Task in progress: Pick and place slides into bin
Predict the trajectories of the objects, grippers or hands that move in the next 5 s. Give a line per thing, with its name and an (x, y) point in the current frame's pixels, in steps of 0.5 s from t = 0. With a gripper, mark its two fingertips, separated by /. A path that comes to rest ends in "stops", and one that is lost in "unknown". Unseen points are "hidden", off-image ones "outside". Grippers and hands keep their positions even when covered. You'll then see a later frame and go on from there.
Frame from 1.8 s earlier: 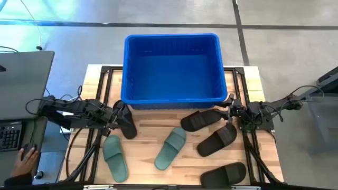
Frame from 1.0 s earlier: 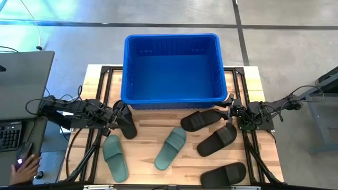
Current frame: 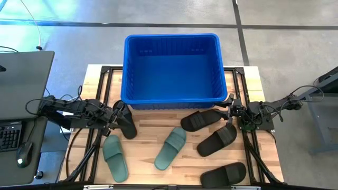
robot's left gripper: (130, 124)/(128, 129) (130, 124)/(128, 129) (130, 124)/(128, 129) (130, 124)/(128, 129) (132, 120)/(130, 125) (125, 133)/(121, 137) (117, 143)/(112, 146) (118, 147)/(113, 151) (124, 145)/(120, 148) (128, 146)/(124, 150) (130, 143)/(127, 147)
robot's right gripper: (213, 110)/(214, 104) (213, 110)/(214, 104) (213, 110)/(214, 104) (213, 110)/(214, 104) (213, 110)/(214, 104) (213, 110)/(214, 104) (213, 110)/(214, 104) (213, 110)/(214, 104) (214, 108)/(214, 103) (220, 115)/(217, 108) (191, 122)/(191, 114)

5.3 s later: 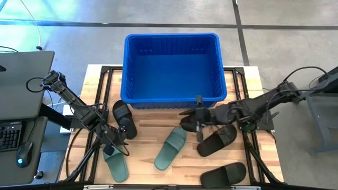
green slide sandal: (171, 148) (171, 148) (171, 148) (171, 148) (171, 148) (171, 148) (171, 148) (172, 145) (174, 142) (172, 142) (170, 144)
robot's right gripper: (178, 123)/(179, 114) (193, 119)/(196, 113) (191, 124)/(194, 118) (187, 123)/(191, 118) (186, 129)/(188, 124) (170, 149)/(170, 143) (170, 145)/(171, 140) (173, 142)/(173, 137) (176, 138)/(177, 133) (175, 138)/(175, 137) (164, 141)/(164, 141)

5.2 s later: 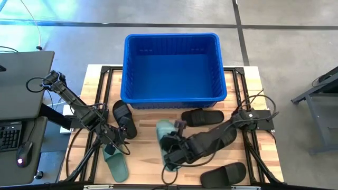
green slide sandal: (168, 145) (178, 110) (188, 75) (195, 66) (200, 74) stops
robot's left gripper: (132, 139)/(130, 143) (133, 138)/(131, 143) (133, 138)/(131, 143) (133, 138)/(131, 142) (133, 137)/(131, 142) (132, 140)/(129, 144) (116, 148)/(114, 152) (111, 155)/(109, 159) (115, 152)/(113, 156) (118, 151)/(117, 155) (123, 143)/(121, 148)
robot's right gripper: (168, 133)/(168, 133) (179, 91)/(179, 91) (195, 55)/(195, 55) (196, 63)/(196, 63) (202, 69)/(202, 68) (198, 73)/(200, 68) (196, 73)/(198, 67) (191, 73)/(195, 67) (167, 104)/(168, 98) (148, 137)/(147, 130) (148, 130)/(148, 124)

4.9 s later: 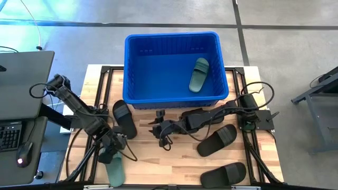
green slide sandal: (114, 163) (114, 163) (114, 163) (114, 163) (114, 163) (114, 163) (114, 163) (114, 162) (118, 154) (117, 156) (116, 158)
robot's left gripper: (120, 148)/(118, 153) (122, 123)/(121, 128) (121, 120)/(121, 124) (122, 115)/(123, 119) (122, 114)/(123, 118) (122, 114)/(124, 119) (120, 136)/(120, 140) (117, 147)/(116, 151) (113, 136)/(113, 140) (122, 146)/(121, 150) (114, 153)/(114, 157)
robot's right gripper: (149, 130)/(148, 124) (149, 130)/(148, 124) (150, 130)/(149, 124) (149, 130)/(149, 124) (149, 130)/(149, 124) (149, 130)/(149, 124) (149, 131)/(149, 125) (150, 131)/(149, 125) (150, 131)/(149, 125) (148, 142)/(146, 136) (146, 138)/(144, 132)

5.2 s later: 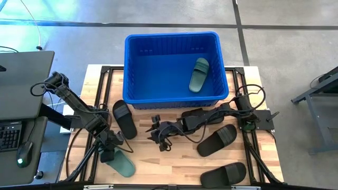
green slide sandal: (116, 159) (121, 160) (126, 160) (126, 160) (126, 159) (126, 159) (127, 157) (129, 155) (130, 153) (142, 128) (165, 83)
robot's left gripper: (111, 154)/(111, 158) (112, 145)/(113, 149) (127, 142)/(127, 146) (126, 143)/(126, 148) (125, 149)/(124, 154) (120, 155)/(118, 159) (122, 152)/(121, 158) (126, 140)/(126, 146) (130, 145)/(130, 146) (142, 126)/(142, 127) (167, 65)/(167, 65)
robot's right gripper: (147, 138)/(145, 132) (147, 137)/(145, 132) (146, 136)/(145, 130) (146, 135)/(145, 130) (148, 135)/(146, 130) (148, 134)/(146, 128) (147, 129)/(145, 124) (145, 128)/(144, 123) (147, 127)/(146, 122) (173, 131)/(174, 125) (185, 135)/(187, 129)

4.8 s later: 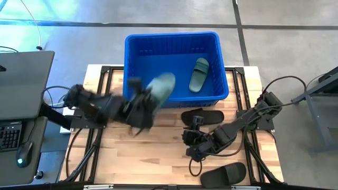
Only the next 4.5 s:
green slide sandal: (156, 97) (180, 63) (181, 69) stops
robot's left gripper: (152, 86)/(152, 86) (176, 54)/(176, 54) (179, 61)/(179, 61) (182, 62)/(184, 66) (194, 53)/(196, 58) (176, 69)/(175, 74) (155, 74)/(154, 80) (127, 99)/(127, 104) (118, 113)/(119, 118) (124, 115)/(125, 119)
robot's right gripper: (182, 134)/(183, 129) (192, 133)/(195, 128) (192, 133)/(195, 128) (192, 134)/(195, 129) (194, 140)/(197, 135) (195, 142)/(198, 137) (193, 139)/(196, 135) (194, 141)/(196, 136) (191, 135)/(194, 130) (190, 130)/(192, 125)

